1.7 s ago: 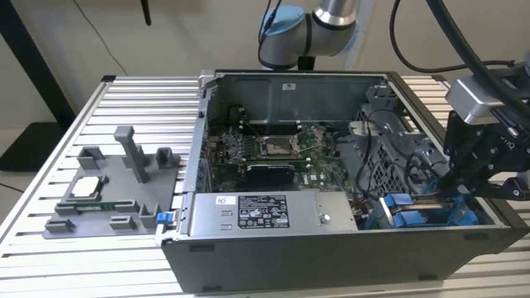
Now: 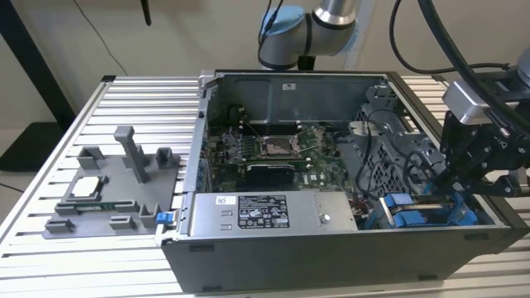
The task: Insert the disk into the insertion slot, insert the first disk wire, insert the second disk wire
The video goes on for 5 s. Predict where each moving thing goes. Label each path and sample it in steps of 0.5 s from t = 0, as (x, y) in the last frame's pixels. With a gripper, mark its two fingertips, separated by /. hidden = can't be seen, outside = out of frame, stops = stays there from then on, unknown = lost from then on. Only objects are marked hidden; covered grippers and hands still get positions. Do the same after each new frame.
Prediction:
gripper: (445, 185)/(445, 185) (445, 186)/(445, 186) (444, 187)/(444, 187) (444, 188)/(444, 188) (444, 188)/(444, 188) (444, 188)/(444, 188) (443, 188)/(443, 188) (442, 190)/(442, 190) (441, 191)/(441, 191) (433, 161)/(463, 212) (439, 152)/(471, 203)

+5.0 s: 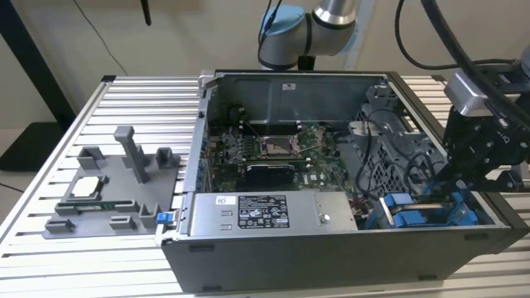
gripper: (439, 152)/(471, 203) (442, 147)/(475, 199) (447, 145)/(480, 195) (454, 142)/(488, 192) (457, 142)/(491, 192) (455, 144)/(488, 193) (452, 146)/(485, 195) (460, 170)/(464, 177) (461, 174)/(461, 174) (462, 167)/(462, 167) (458, 158)/(458, 158)

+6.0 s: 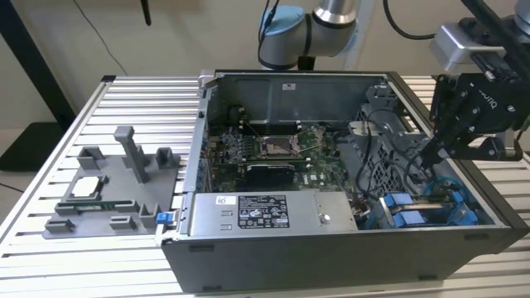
gripper: (430, 157)/(430, 157) (422, 165)/(422, 165) (421, 174)/(421, 174) (424, 180)/(424, 180) (425, 182)/(425, 182) (427, 183)/(427, 183) (432, 182)/(432, 182) (431, 181)/(431, 181) (430, 183)/(430, 183) stops

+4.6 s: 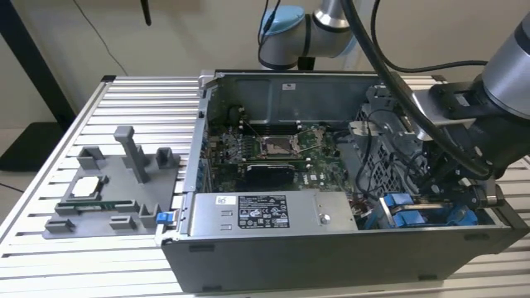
gripper: (428, 186)/(428, 186) (428, 187)/(428, 187) (422, 153)/(449, 208) (421, 150)/(450, 206) (420, 150)/(451, 205) (420, 148)/(451, 203) (429, 175)/(429, 175) (428, 173)/(428, 173) (430, 177)/(430, 177) (431, 184)/(431, 184) (430, 188)/(430, 188)

